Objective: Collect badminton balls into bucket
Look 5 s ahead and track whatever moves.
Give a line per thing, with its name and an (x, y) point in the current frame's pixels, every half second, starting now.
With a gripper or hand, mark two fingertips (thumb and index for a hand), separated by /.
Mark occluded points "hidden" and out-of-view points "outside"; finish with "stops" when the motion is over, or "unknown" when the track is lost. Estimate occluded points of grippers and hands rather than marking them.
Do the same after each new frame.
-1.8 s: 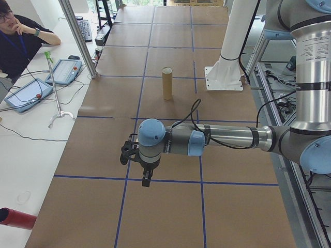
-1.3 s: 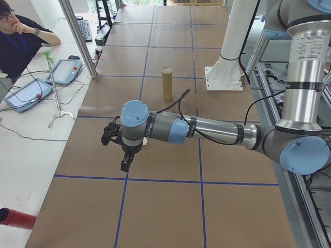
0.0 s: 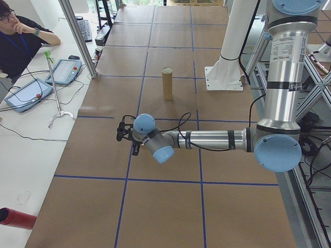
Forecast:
white shuttlecock: hidden hidden (142, 141) (143, 141) (145, 137) (147, 126) (150, 114) (152, 101) (153, 85) (156, 71) (159, 63)
robot gripper: (135, 155)/(137, 147) (139, 150)/(140, 143) (143, 145)/(143, 139) (145, 144)/(145, 138) (146, 139)/(146, 135) (148, 126)/(148, 123) (149, 113)/(151, 111) (150, 98)/(152, 97) (151, 82)/(152, 80) (154, 69)/(154, 66) (157, 62)/(158, 59)

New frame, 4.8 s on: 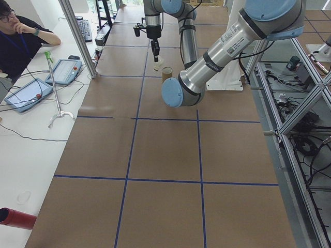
white shuttlecock: (158, 64) (161, 63) (164, 63) (167, 63) (168, 64) (169, 65) (167, 69) stops
robot gripper: (156, 62)/(157, 59) (159, 62)/(160, 59) (163, 62)/(163, 59) (166, 62)/(166, 59) (167, 62)/(167, 60) (167, 63)/(167, 60) (167, 63)/(167, 58) (156, 66)/(156, 61) (143, 80)/(144, 75) (134, 111)/(136, 105) (126, 142)/(127, 136)
person's hand: (13, 26)/(14, 17) (13, 26)/(14, 17) (13, 26)/(14, 17) (13, 26)/(14, 17) (13, 26)/(14, 17) (13, 26)/(14, 17) (13, 26)/(14, 17) (14, 29)/(11, 21) (15, 31)/(8, 25) stops

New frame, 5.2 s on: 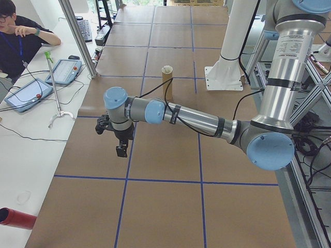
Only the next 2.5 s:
robot gripper: (122, 157)/(124, 150) (129, 167)/(131, 161) (136, 178)/(137, 172) (142, 187)/(143, 180) stops

